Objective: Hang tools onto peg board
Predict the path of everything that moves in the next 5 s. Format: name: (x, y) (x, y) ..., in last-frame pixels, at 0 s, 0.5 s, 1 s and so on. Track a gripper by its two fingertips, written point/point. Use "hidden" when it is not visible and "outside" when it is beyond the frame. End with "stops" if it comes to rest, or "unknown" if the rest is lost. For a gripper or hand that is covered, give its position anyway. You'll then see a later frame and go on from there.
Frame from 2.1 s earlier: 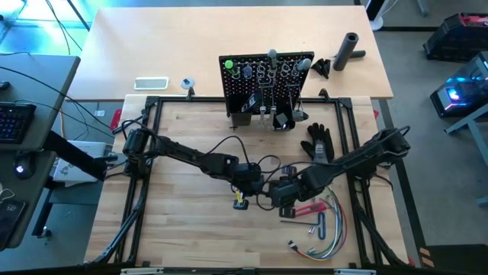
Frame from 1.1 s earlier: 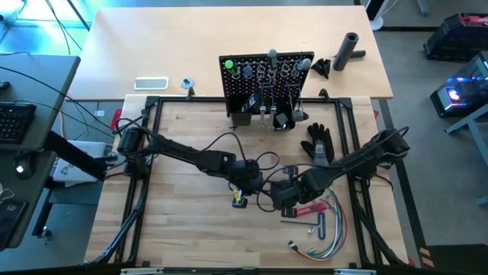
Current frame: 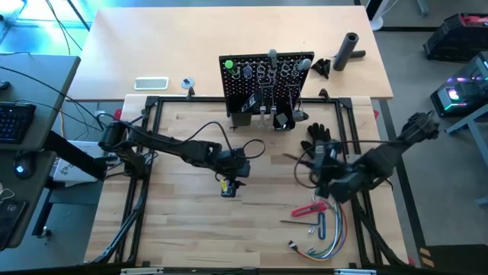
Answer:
black hand tool: (292, 158) (308, 141) (309, 127) (304, 118) (296, 113) (290, 111) (289, 109) (290, 108) (290, 108) (288, 110) (287, 115)
robot's left gripper: (247, 174)/(245, 184) (247, 179)/(245, 189) (255, 179)/(253, 189) (256, 179)/(254, 189) (255, 179)/(253, 189) (255, 180)/(252, 190) stops
robot's right gripper: (307, 165)/(307, 164) (312, 150)/(313, 149) (310, 140)/(311, 139) (307, 131)/(307, 130) (299, 127)/(299, 126) (292, 122)/(292, 121) (291, 118)/(292, 117) (290, 117)/(290, 116) (289, 114)/(289, 113) (288, 115)/(290, 111) (290, 120)/(291, 114)

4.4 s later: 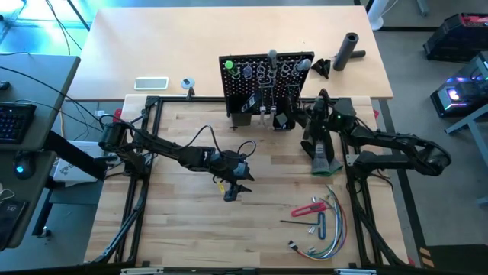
red utility knife: (310, 209) (310, 209) (310, 209) (310, 209) (310, 209) (310, 209) (310, 209) (310, 209) (305, 208) (300, 208) (300, 208)
robot's left gripper: (254, 181)/(252, 191) (252, 183)/(250, 193) (252, 183)/(250, 193) (252, 185)/(250, 195) (254, 193)/(251, 203) (258, 199)/(256, 209) (262, 196)/(260, 206) (263, 194)/(261, 204) stops
robot's right gripper: (289, 114)/(290, 111) (289, 118)/(291, 113) (293, 131)/(294, 125) (297, 157)/(297, 152) (304, 193)/(302, 187) (307, 212)/(306, 205) (306, 215)/(305, 207) (311, 213)/(310, 205) (303, 212)/(302, 207) (294, 205)/(294, 204) (304, 213)/(303, 205)

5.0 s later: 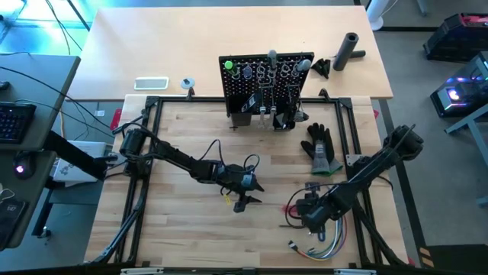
red utility knife: (300, 208) (300, 208) (296, 209) (288, 205) (279, 198) (271, 192) (266, 186) (267, 185) (266, 187) (266, 187) (263, 173)
robot's left gripper: (264, 192)/(262, 202) (264, 192)/(262, 202) (265, 192)/(263, 202) (264, 190)/(263, 198) (264, 187)/(264, 193) (264, 192)/(263, 196) (261, 195)/(260, 198) (259, 197)/(259, 198) (259, 196)/(259, 197) (259, 196)/(258, 197) (259, 178)/(259, 179)
robot's right gripper: (304, 213)/(303, 205) (306, 213)/(306, 204) (303, 212)/(303, 206) (293, 206)/(292, 199) (284, 196)/(283, 189) (276, 190)/(274, 184) (269, 186)/(267, 181) (268, 185)/(267, 182) (274, 184)/(274, 180) (291, 178)/(291, 174) (292, 181)/(293, 176)

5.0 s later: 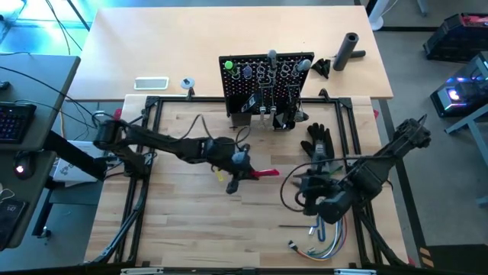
robot's left gripper: (259, 178)/(259, 179) (265, 176)/(265, 177) (267, 179)/(266, 180) (267, 177)/(267, 179) (267, 176)/(267, 178) (268, 177)/(267, 178) (268, 176)/(267, 177) (266, 169)/(265, 176) (259, 162)/(258, 172) (260, 160)/(258, 170) (255, 160)/(254, 171)
robot's right gripper: (292, 181)/(293, 176) (271, 181)/(272, 176) (260, 172)/(261, 167) (258, 167)/(258, 166) (272, 176)/(274, 169) (265, 175)/(266, 167) (257, 174)/(258, 167) (257, 171)/(257, 169) (257, 171)/(257, 169) (257, 170)/(257, 168) (262, 170)/(262, 168)

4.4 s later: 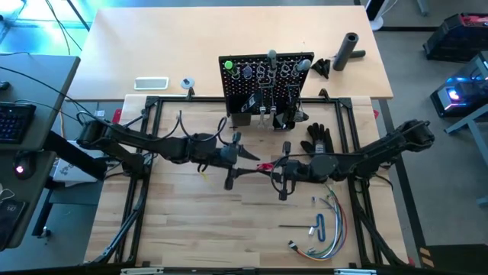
red utility knife: (266, 167) (266, 166) (267, 165) (266, 164) (263, 163) (262, 161) (250, 144) (243, 114) (243, 97) (241, 97) (241, 102)
robot's left gripper: (260, 160)/(258, 170) (256, 160)/(255, 170) (259, 160)/(257, 171) (260, 154)/(259, 165) (263, 157)/(262, 168) (262, 162)/(262, 165) (255, 149)/(255, 152) (244, 110)/(245, 113) (243, 93)/(244, 95) (242, 98)/(243, 100) (238, 97)/(242, 105)
robot's right gripper: (257, 170)/(257, 168) (260, 170)/(260, 168) (262, 171)/(262, 168) (257, 168)/(258, 166) (254, 165)/(254, 163) (254, 164)/(254, 162) (257, 163)/(260, 153) (262, 169)/(265, 159) (265, 176)/(267, 166) stops

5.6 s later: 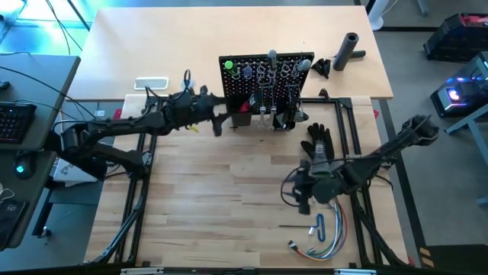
robot's left gripper: (232, 100)/(236, 110) (242, 143)/(241, 155) (251, 173)/(249, 184) (256, 181)/(254, 191) (257, 180)/(255, 191) (257, 180)/(255, 191) (258, 182)/(255, 192) (258, 187)/(255, 197) (259, 184)/(255, 194) (255, 172)/(252, 180) (250, 166)/(249, 174)
robot's right gripper: (282, 192)/(282, 182) (303, 220)/(302, 210) (311, 233)/(311, 223) (313, 233)/(314, 224) (307, 238)/(308, 228) (314, 232)/(315, 227) (308, 231)/(309, 227) (302, 225)/(302, 222) (291, 208)/(291, 206) (285, 186)/(285, 183) (284, 156)/(285, 154)

